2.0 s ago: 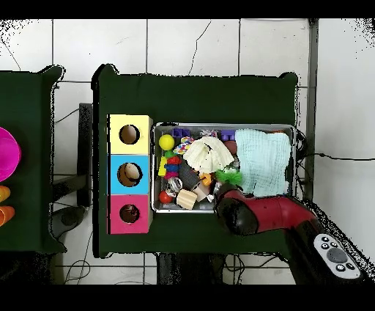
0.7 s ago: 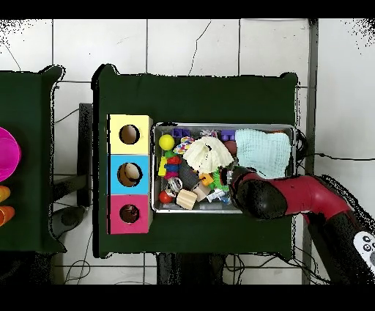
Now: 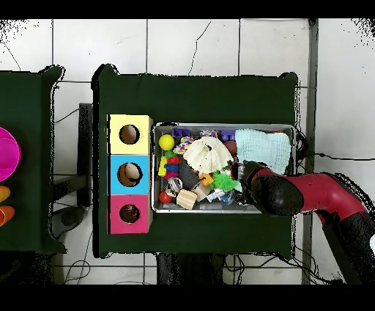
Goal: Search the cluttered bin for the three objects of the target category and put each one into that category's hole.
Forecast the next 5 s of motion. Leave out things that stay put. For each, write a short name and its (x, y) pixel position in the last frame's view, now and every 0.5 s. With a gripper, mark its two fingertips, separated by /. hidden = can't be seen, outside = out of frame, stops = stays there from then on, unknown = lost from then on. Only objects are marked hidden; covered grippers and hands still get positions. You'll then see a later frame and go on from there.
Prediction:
cream cloth: (208, 154) (208, 154) (208, 154) (203, 155) (172, 165) (180, 165) (183, 166) stops
green spiky ball: (224, 180) (226, 179) (226, 179) (221, 180) (223, 168) stops
multicolored dotted packet: (185, 146) (185, 146) (185, 146) (183, 145) (175, 144) stops
gripper: (233, 160)/(245, 160) (245, 158)/(256, 157) (248, 154)/(260, 153) (230, 157)/(240, 154) (183, 162)/(193, 159) (184, 170)/(195, 169) (198, 169)/(209, 170) (222, 165)/(233, 168) (251, 171)/(261, 176) (247, 169)/(257, 172) (233, 170)/(244, 172)

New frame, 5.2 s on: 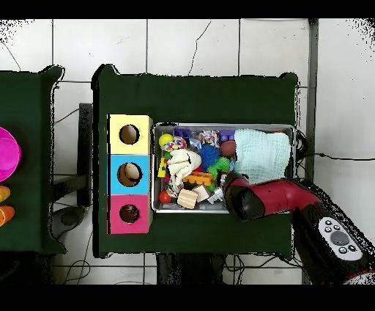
orange plastic cup: (4, 215) (4, 215) (4, 215) (4, 215) (4, 218) (7, 227) (10, 229) (11, 229) (8, 230) (4, 231) (2, 231)
gripper: (224, 169)/(234, 170) (225, 169)/(225, 169) (226, 170)/(227, 170) (224, 171)/(224, 171) (198, 170)/(198, 170) (186, 170)/(186, 170) (216, 175)/(216, 175) (234, 178)/(234, 178) (236, 173)/(236, 173) (243, 172)/(243, 172) (243, 171)/(243, 171)

